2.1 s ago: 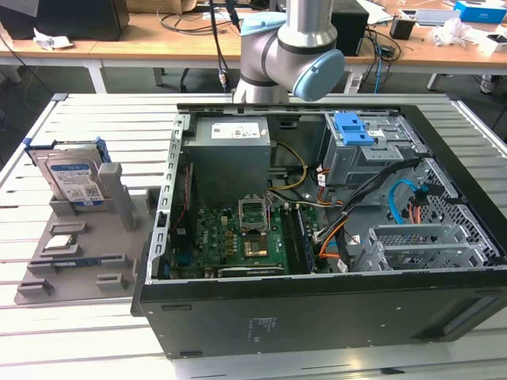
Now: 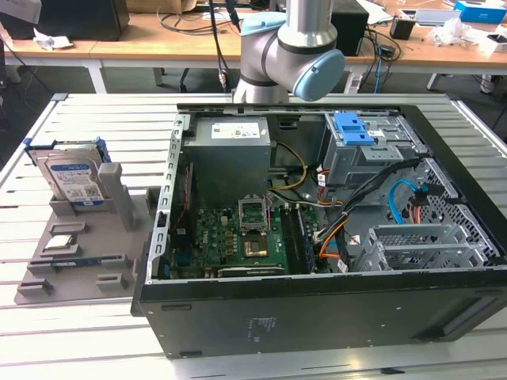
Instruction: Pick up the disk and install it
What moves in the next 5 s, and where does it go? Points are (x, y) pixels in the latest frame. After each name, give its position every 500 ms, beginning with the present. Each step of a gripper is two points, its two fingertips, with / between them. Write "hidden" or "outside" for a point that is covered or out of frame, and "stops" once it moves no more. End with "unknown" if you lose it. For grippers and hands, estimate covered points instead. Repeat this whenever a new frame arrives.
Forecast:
gripper: (0, 127)/outside (0, 127)/outside (1, 126)/outside (8, 114)/outside (13, 112)/outside (20, 111)/(2, 134) (26, 115)/(8, 138) (29, 118)/(11, 140) (35, 126)/(19, 148) (43, 129)/(28, 151) (52, 132)/(38, 154)

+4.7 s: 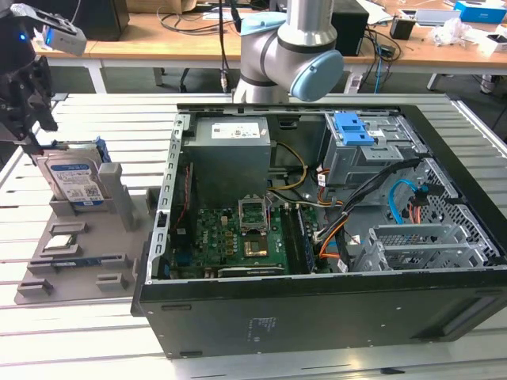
gripper: (48, 130)/(33, 151) (55, 135)/(42, 156) (59, 139)/(47, 160) (62, 144)/(50, 165) (65, 150)/(54, 171) (68, 156)/(57, 177) stops

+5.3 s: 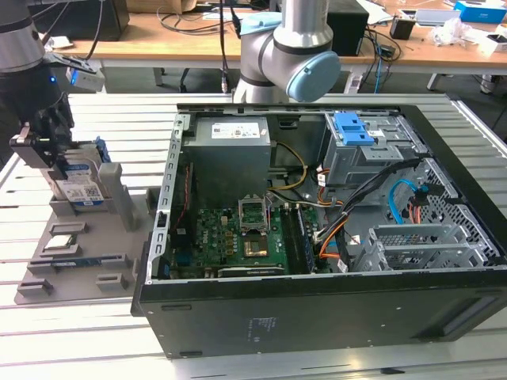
hard disk in blue caddy: (74, 175) (74, 175) (74, 174) (75, 173) (75, 173) (75, 173) (74, 171) (74, 169) (73, 167) stops
gripper: (70, 157)/(59, 177) (69, 158)/(59, 178) (69, 160)/(60, 177) (68, 163)/(62, 174) (68, 163)/(62, 174) (68, 163)/(62, 174) (67, 162)/(62, 173) (66, 160)/(60, 170) (65, 158)/(59, 168) (64, 156)/(58, 166) (63, 154)/(57, 164)

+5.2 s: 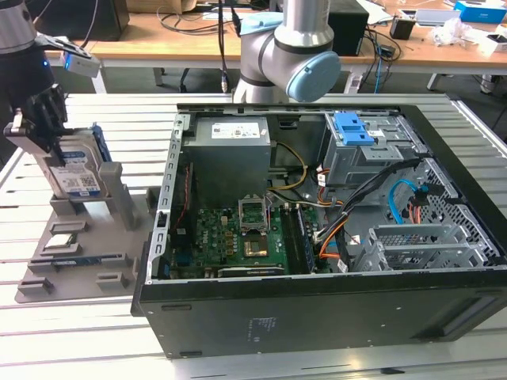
hard disk in blue caddy: (71, 163) (71, 161) (70, 159) (69, 157) (68, 154) (67, 151) (65, 148) (64, 144) (63, 141) (62, 137) (61, 135)
gripper: (62, 153)/(57, 163) (61, 151)/(56, 161) (61, 150)/(55, 160) (59, 147)/(54, 158) (58, 145)/(52, 155) (56, 140)/(49, 150) (54, 136)/(47, 146) (52, 133)/(45, 143) (50, 129)/(43, 139) (49, 126)/(42, 137) (47, 124)/(41, 134)

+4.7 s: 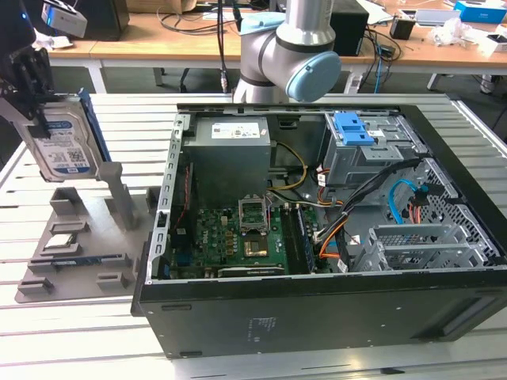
hard disk in blue caddy: (62, 136) (61, 134) (60, 132) (58, 127) (56, 122) (53, 117) (51, 111) (49, 105) (46, 98) (43, 91) (40, 85)
gripper: (48, 125)/(41, 136) (47, 123)/(40, 133) (46, 121)/(39, 131) (44, 118)/(37, 128) (41, 112)/(34, 122) (38, 105)/(31, 115) (36, 100)/(28, 110) (32, 94)/(24, 103) (28, 86)/(20, 96) (25, 80)/(17, 90) (22, 73)/(13, 82)

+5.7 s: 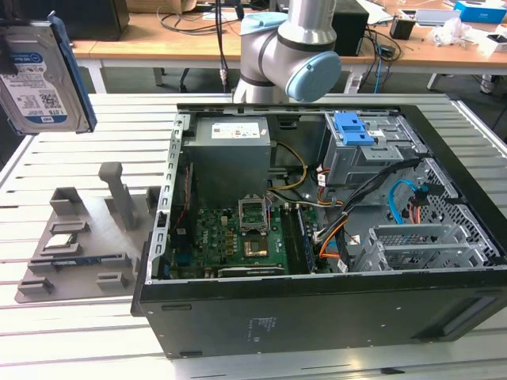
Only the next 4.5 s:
hard disk in blue caddy: (36, 75) (32, 68) (29, 60) (25, 52) (21, 43) (17, 35) (13, 28) (14, 27) (19, 27) (24, 27)
gripper: (16, 63)/(7, 72) (13, 55)/(3, 64) (8, 46)/outside (4, 39)/outside outside outside outside outside outside (6, 11)/outside

